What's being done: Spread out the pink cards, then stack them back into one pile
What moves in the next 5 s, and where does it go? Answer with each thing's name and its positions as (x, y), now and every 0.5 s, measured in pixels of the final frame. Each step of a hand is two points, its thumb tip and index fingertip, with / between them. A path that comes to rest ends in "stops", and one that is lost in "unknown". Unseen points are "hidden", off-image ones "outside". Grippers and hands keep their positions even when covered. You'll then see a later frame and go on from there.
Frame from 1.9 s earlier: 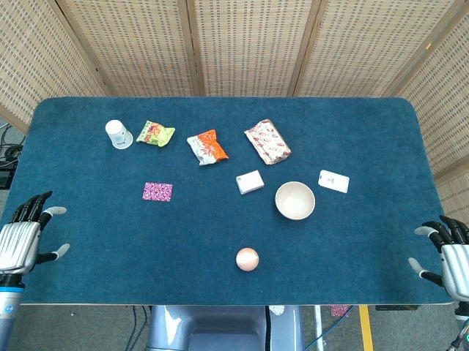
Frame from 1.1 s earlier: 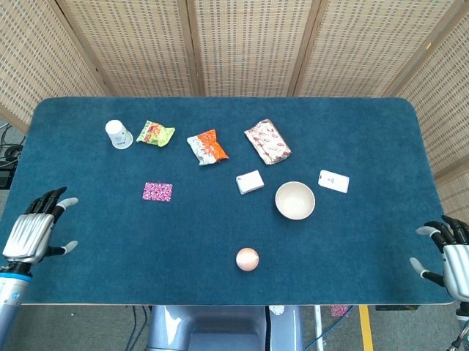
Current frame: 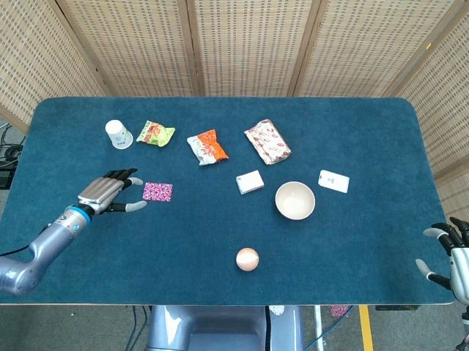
pink patterned card: (158, 192) (158, 192) (158, 192) (158, 192) (158, 192) (157, 198) (156, 207) (158, 217) (161, 223) stops
left robot hand: (146, 203)/(142, 183) (157, 208)/(154, 184) (161, 210)/(159, 186) (170, 213)/(166, 190) (173, 216)/(170, 193) (173, 224)/(171, 199) (171, 235)/(170, 209) (171, 248)/(172, 219) (172, 245)/(173, 215) (167, 227)/(165, 199) (167, 225)/(163, 199)
right robot hand: (416, 260)/(424, 233) (419, 260)/(427, 233) (420, 260)/(428, 233) (425, 261)/(434, 234) (428, 262)/(437, 235) stops

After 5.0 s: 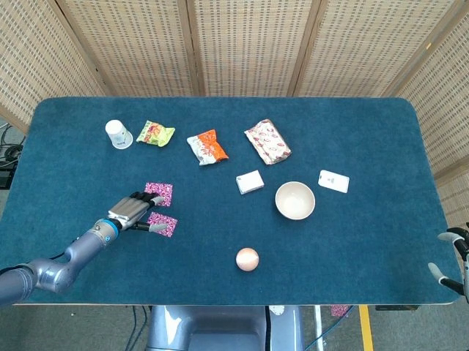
pink patterned card: (158, 197) (158, 197) (153, 203) (136, 210) (125, 214) stops
left robot hand: (167, 225)/(163, 199) (169, 227)/(165, 200) (163, 234)/(159, 207) (146, 240)/(141, 214) (135, 242)/(130, 217) (125, 226)/(129, 186) (131, 209)/(140, 170) (146, 201)/(150, 175) (151, 198)/(153, 178) (150, 201)/(156, 181) (149, 202)/(156, 182)

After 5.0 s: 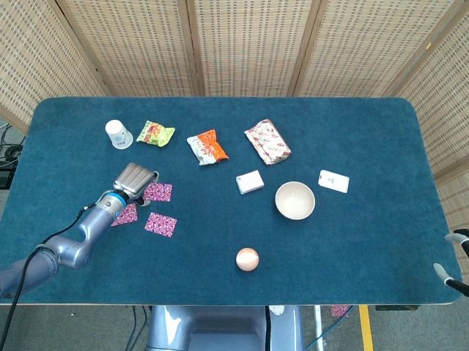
pink patterned card: (158, 192) (158, 192) (158, 192) (158, 192) (158, 192) (158, 192) (158, 192) (159, 192) (158, 192) (150, 194) (135, 201)
left robot hand: (149, 202)/(156, 182) (152, 201)/(158, 183) (154, 202)/(159, 183) (153, 201)/(160, 182) (153, 201)/(160, 181) (153, 201)/(159, 182) (153, 200)/(158, 182) (154, 201)/(159, 183) (153, 201)/(158, 182) (145, 203)/(150, 184) (131, 210)/(133, 191)

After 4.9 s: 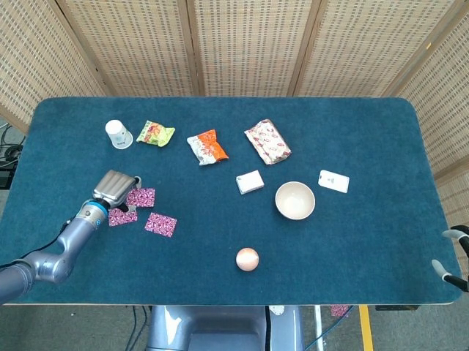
pink patterned card: (140, 197) (114, 214) (113, 214) (120, 214) stops
left robot hand: (136, 207)/(138, 188) (111, 224)/(113, 205) (111, 224)/(111, 204) (116, 223)/(116, 204) (116, 224)/(118, 203) (123, 226)/(128, 202) (140, 228)/(148, 204) (152, 233)/(162, 210) (155, 235)/(166, 212) stops
right robot hand: (432, 260)/(442, 234) (429, 261)/(438, 235) (429, 260)/(439, 234) (432, 260)/(442, 234) (434, 261)/(444, 234) (435, 261)/(445, 235) (436, 262)/(447, 236) (440, 263)/(451, 236) (441, 264)/(453, 237) (442, 263)/(454, 237) (444, 264)/(456, 239)

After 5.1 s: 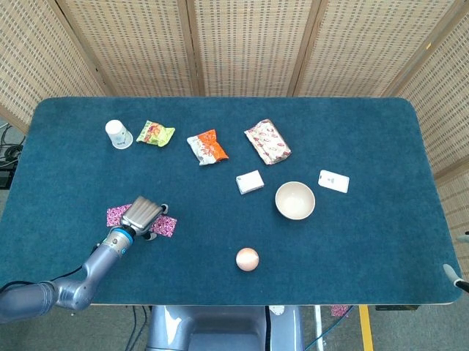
pink patterned card: (161, 224) (161, 224) (161, 224) (161, 224) (161, 224) (151, 220) (132, 214) (124, 214) stops
left robot hand: (156, 235)/(164, 214) (157, 234)/(164, 214) (157, 233)/(164, 215) (157, 233)/(164, 215) (157, 233)/(163, 215) (147, 230)/(153, 211) (129, 224)/(133, 204) (122, 224)/(124, 204) (120, 226)/(123, 206) (117, 224)/(121, 195) (100, 215)/(97, 178)
right robot hand: (444, 265)/(457, 239) (446, 266)/(458, 240) (446, 267)/(459, 241) (446, 266)/(459, 240) (446, 265)/(458, 239) (443, 264)/(455, 237) (440, 263)/(452, 235) (440, 263)/(451, 235) (440, 262)/(451, 235) (441, 263)/(452, 236) (432, 263)/(441, 236)

